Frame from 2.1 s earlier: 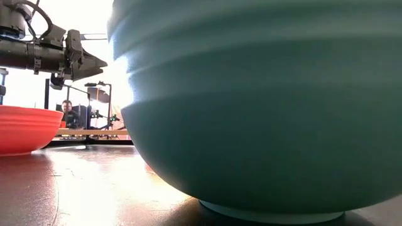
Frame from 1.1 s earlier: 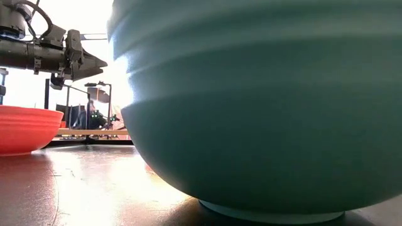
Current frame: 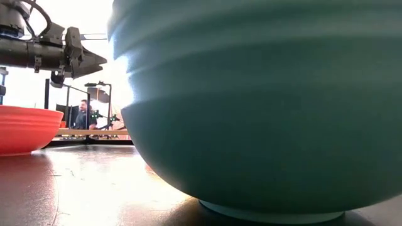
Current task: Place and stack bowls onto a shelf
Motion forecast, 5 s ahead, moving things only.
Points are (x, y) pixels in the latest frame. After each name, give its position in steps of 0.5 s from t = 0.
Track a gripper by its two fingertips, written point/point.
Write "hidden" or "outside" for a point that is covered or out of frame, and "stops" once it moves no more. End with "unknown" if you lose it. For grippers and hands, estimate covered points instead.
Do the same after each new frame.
left gripper: (107, 61)/(103, 68) (121, 48)/(116, 58) (135, 35)/(128, 48) (154, 38)/(145, 53) (169, 55)/(158, 68) (175, 78)/(164, 87) (176, 100)/(166, 106) (174, 112)/(168, 115) (172, 110)/(168, 112) (163, 92)/(159, 94) (143, 87)/(140, 88)

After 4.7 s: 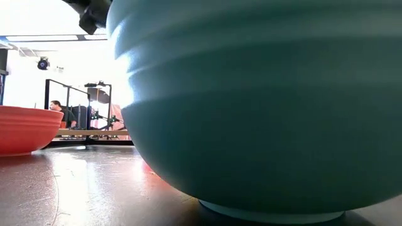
gray ribbed bowl: hidden (118, 84) (95, 103) (102, 114) (99, 115) stops
left gripper: (157, 82)/(154, 84) (133, 90)/(130, 90) (111, 113)/(109, 111) (117, 120)/(115, 118) (117, 117)/(114, 115) (117, 114)/(114, 112) (119, 110)/(113, 109) (123, 87)/(116, 88) (141, 75)/(132, 78) (168, 73)/(159, 78) (195, 72)/(185, 78)

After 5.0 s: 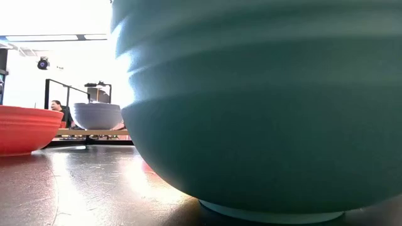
left gripper: (195, 72)/(185, 78) (226, 92)/(217, 98) (241, 102)/(233, 106) (244, 104)/(239, 108) (248, 107)/(245, 110) (236, 83)/(232, 86) (214, 61)/(211, 64) (189, 48)/(186, 52) (164, 46)/(161, 49) (143, 53)/(139, 55) (128, 66)/(125, 67)

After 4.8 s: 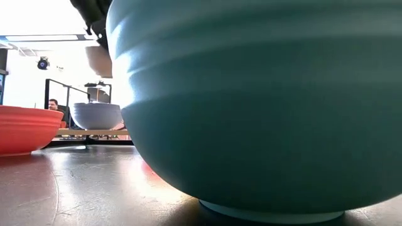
green ribbed bowl: (267, 100) (267, 100) (267, 100) (267, 100) (267, 100) (267, 100) (269, 99) (269, 78) (231, 14) (212, 43) (210, 41)
cream ribbed bowl: (112, 62) (106, 80) (100, 97) (97, 104) stops
left gripper: (131, 59)/(128, 60) (124, 77)/(121, 78) (118, 96)/(114, 95) (117, 98)/(110, 97) (119, 84)/(113, 85) (122, 64)/(114, 67) (121, 58)/(112, 61) (125, 56)/(117, 60) (140, 57)/(138, 63) (165, 24)/(161, 30) (183, 15)/(178, 19)
right gripper: outside outside outside outside outside outside outside outside (278, 28)/(285, 35) (231, 46)/(236, 46) (224, 38)/(227, 40)

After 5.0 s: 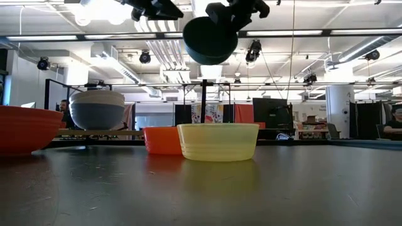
green ribbed bowl: (210, 41) (211, 36) (211, 34) (202, 29) (194, 26) (190, 29) (183, 39) (164, 64) (134, 65) (121, 68) (111, 73)
left gripper: (183, 15)/(178, 19) (186, 13)/(178, 16) (187, 11)/(178, 13) (187, 10)/(178, 13) (186, 12)/(179, 15) (181, 17)/(177, 20) (173, 27)/(170, 30) (157, 50)/(154, 53) (127, 54)/(124, 57) (115, 60)/(111, 62) (106, 67)/(101, 68)
right gripper: (224, 38)/(227, 40) (220, 32)/(223, 35) (218, 29)/(221, 31) (210, 23)/(214, 26) (204, 19)/(207, 22) (199, 21)/(204, 25) (198, 26)/(204, 31) (209, 36)/(219, 41) (220, 48)/(229, 52) (224, 55)/(232, 58) (226, 61)/(234, 62)

